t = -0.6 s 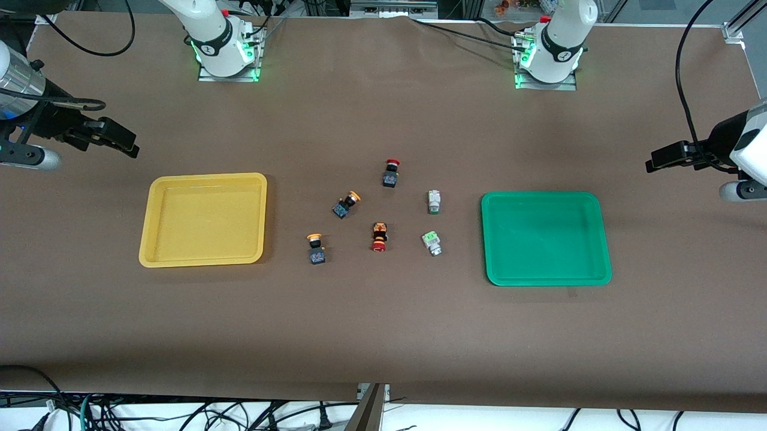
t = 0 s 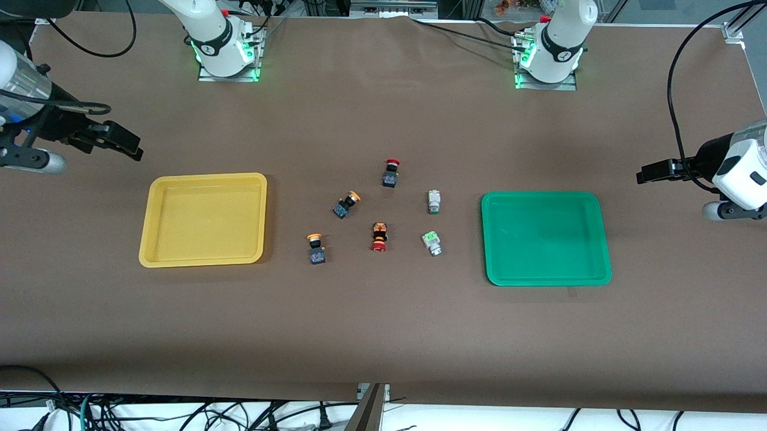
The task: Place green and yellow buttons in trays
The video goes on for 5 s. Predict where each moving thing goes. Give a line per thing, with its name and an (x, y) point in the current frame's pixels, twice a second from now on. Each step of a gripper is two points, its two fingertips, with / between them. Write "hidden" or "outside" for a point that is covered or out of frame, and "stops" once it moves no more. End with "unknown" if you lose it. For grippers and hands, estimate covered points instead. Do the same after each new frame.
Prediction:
yellow-capped black button: (316, 249) (316, 249) (316, 249) (316, 249) hidden (237, 244) hidden hidden hidden hidden (198, 214)
robot's left gripper: (638, 179)/(680, 175) (615, 186)/(656, 181) (496, 219)/(531, 215) (440, 215)/(472, 210) (428, 202)/(458, 196) (424, 193)/(443, 190) (431, 200)/(442, 198) (492, 220)/(504, 220) (512, 217)/(523, 218) (506, 228)/(530, 229) (446, 244)/(474, 232)
robot's right gripper: (94, 150)/(139, 157) (179, 202)/(218, 205) (268, 243)/(302, 241) (298, 251)/(327, 249) (294, 250)/(308, 249) (202, 236)/(216, 234) (190, 212)/(212, 211) (271, 203)/(295, 212) (330, 199)/(348, 213) (341, 195)/(359, 209) (343, 199)/(354, 207)

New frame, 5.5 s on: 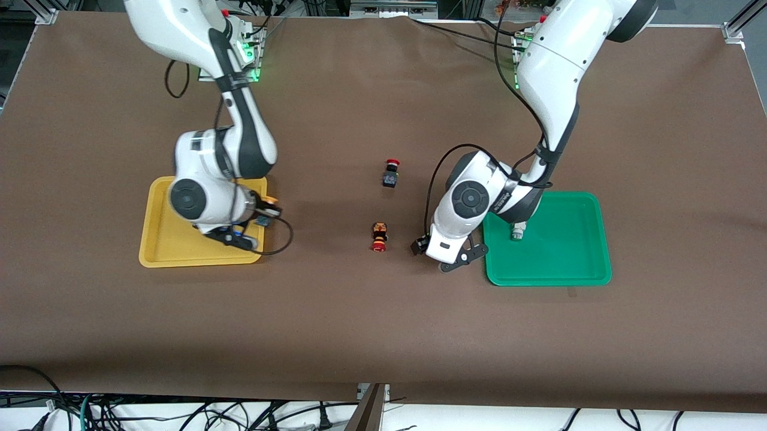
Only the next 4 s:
yellow-capped black button: (265, 211) (243, 219) stops
robot's left gripper: (422, 250)/(450, 237) (424, 246)/(439, 238) (456, 247)/(470, 244) (558, 234)/(573, 237) (565, 226)/(580, 230) (580, 234)/(617, 239) (635, 172)/(681, 172) (645, 168)/(692, 166) (647, 177)/(694, 175)
robot's right gripper: (266, 205)/(276, 209) (241, 213)/(253, 216) (220, 203)/(252, 209) (178, 167)/(213, 171) (137, 139)/(177, 141) (122, 137)/(164, 140) (107, 143)/(151, 146) (101, 152)/(145, 155) (98, 153)/(143, 156)

